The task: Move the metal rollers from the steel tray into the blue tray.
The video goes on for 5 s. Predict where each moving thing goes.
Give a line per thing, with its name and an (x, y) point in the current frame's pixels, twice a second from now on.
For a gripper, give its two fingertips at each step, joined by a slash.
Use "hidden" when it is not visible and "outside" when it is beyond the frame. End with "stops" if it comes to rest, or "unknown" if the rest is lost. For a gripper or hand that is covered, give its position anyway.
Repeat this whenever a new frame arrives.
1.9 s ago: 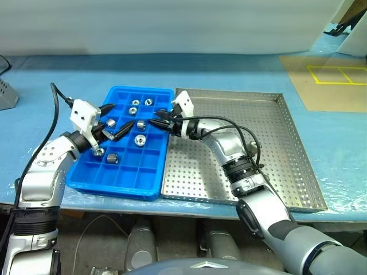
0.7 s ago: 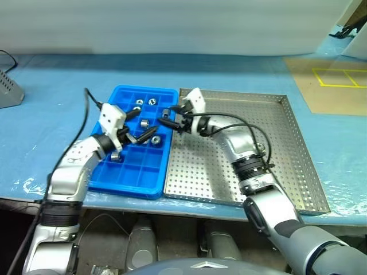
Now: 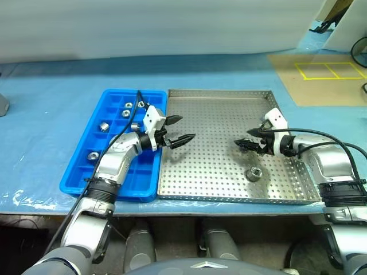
metal roller: (244, 147) (235, 138) (206, 138) (181, 159) (156, 179) (151, 181) (144, 178) stops
left gripper: (183, 117)/(196, 135) (179, 116)/(192, 134) (160, 113)/(174, 130) (139, 112)/(156, 129) (118, 111)/(137, 127) (131, 107)/(147, 124) (167, 117)/(179, 134) (187, 120)/(198, 138) (189, 122)/(201, 141) (182, 121)/(195, 139) (166, 118)/(180, 134)
right gripper: (246, 132)/(234, 142) (233, 130)/(225, 137) (202, 133)/(196, 143) (173, 155)/(172, 170) (144, 178)/(147, 197) (147, 158)/(147, 179) (207, 137)/(200, 151) (245, 147)/(235, 159) (267, 167)/(260, 180) (277, 175)/(274, 184) (286, 164)/(284, 167)

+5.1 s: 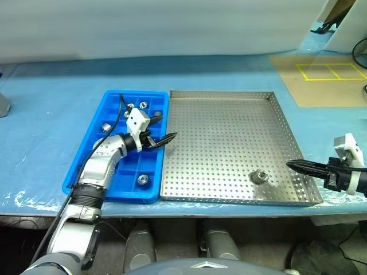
metal roller: (259, 176) (263, 179) (265, 181) (265, 181) (265, 182) (236, 178) (187, 172) (177, 171) (179, 172) (180, 171) (181, 169)
left gripper: (163, 117)/(177, 133) (163, 118)/(175, 134) (175, 121)/(190, 138) (177, 120)/(191, 137) (180, 118)/(193, 137) (178, 119)/(192, 137) (177, 119)/(191, 137) (166, 115)/(180, 132) (151, 112)/(165, 129) (149, 111)/(162, 128) (146, 110)/(160, 128)
right gripper: (288, 162)/(286, 164) (307, 192)/(306, 195) (317, 171)/(319, 197) (314, 169)/(313, 193) (311, 166)/(307, 188) (265, 159)/(259, 178) (193, 145)/(185, 159) (174, 142)/(165, 158) (167, 149)/(159, 167) (168, 152)/(163, 166) (170, 156)/(166, 166)

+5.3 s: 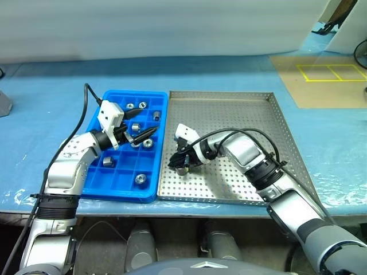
metal roller: (182, 168) (176, 163) (170, 161) (166, 162) (166, 162) (163, 147) (147, 124) (133, 119) (129, 130) (132, 140) (135, 151)
metal roller: (147, 143) (146, 143) (145, 143) (144, 143) (144, 143) (142, 144) (144, 142) (148, 141) (150, 141) (152, 140) (153, 139)
left gripper: (144, 109)/(158, 127) (144, 108)/(158, 126) (144, 107)/(158, 125) (144, 107)/(159, 124) (146, 107)/(160, 124) (139, 103)/(155, 120) (114, 99)/(134, 114) (96, 102)/(119, 116) (96, 108)/(119, 122) (109, 111)/(130, 126) (123, 115)/(141, 130)
right gripper: (171, 159)/(168, 166) (167, 150)/(163, 160) (164, 144)/(158, 157) (165, 148)/(158, 168) (167, 157)/(161, 172) (165, 143)/(159, 151) (148, 121)/(143, 129) (136, 115)/(131, 125) (131, 124)/(127, 134) (131, 129)/(129, 141) (131, 135)/(131, 148)

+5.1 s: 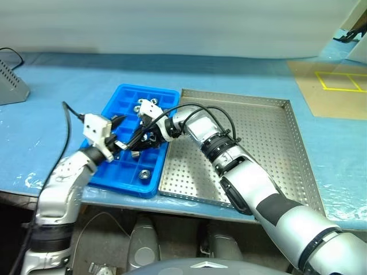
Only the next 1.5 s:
metal roller: (144, 174) (138, 177) (132, 179) (133, 180)
metal roller: (154, 139) (147, 141) hidden (139, 143)
left gripper: (126, 116)/(143, 131) (158, 106)/(176, 120) (170, 101)/(187, 115) (162, 96)/(179, 108)
right gripper: (131, 136)/(131, 149) (170, 97)/(158, 110) (205, 96)/(190, 106) (212, 95)/(196, 104)

